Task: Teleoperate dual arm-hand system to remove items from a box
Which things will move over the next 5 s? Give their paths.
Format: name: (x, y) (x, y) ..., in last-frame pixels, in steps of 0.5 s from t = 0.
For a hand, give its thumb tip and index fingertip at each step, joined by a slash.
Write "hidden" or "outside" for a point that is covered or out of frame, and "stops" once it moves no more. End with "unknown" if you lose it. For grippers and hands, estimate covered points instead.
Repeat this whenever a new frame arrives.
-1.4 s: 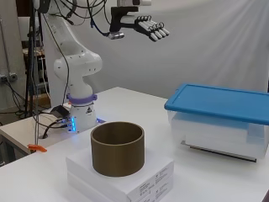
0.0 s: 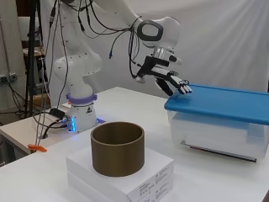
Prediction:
blue plastic lid: (227, 103) (227, 106) (247, 102) (248, 102) hidden hidden hidden hidden hidden hidden hidden
red and white snack packet: hidden hidden (212, 111) (212, 111) (212, 111) (212, 111) (212, 111) (209, 110) (203, 109) (193, 93) (178, 66)
five-fingered robot hand: (171, 94)/(192, 91) (170, 100)/(192, 100) (185, 77)/(195, 72) (181, 86)/(188, 89) (206, 86)/(214, 88) (230, 85)/(240, 87) (246, 87)/(257, 88) (227, 96)/(238, 98) (209, 104)/(220, 106) (194, 92)/(207, 94) (180, 63)/(194, 62)

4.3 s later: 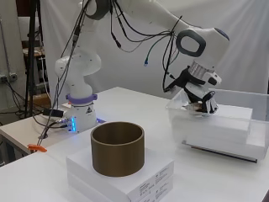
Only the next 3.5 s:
red and white snack packet: (197, 108) (186, 71) (161, 72) (133, 82) (100, 89) (122, 121) (126, 141) (127, 141)
five-fingered robot hand: (198, 107)/(211, 110) (187, 69)/(201, 69) (164, 69)/(178, 67) (137, 78)/(153, 75) (103, 85)/(117, 82) (130, 118)/(144, 117) (144, 103)/(161, 107) (175, 35)/(198, 33)

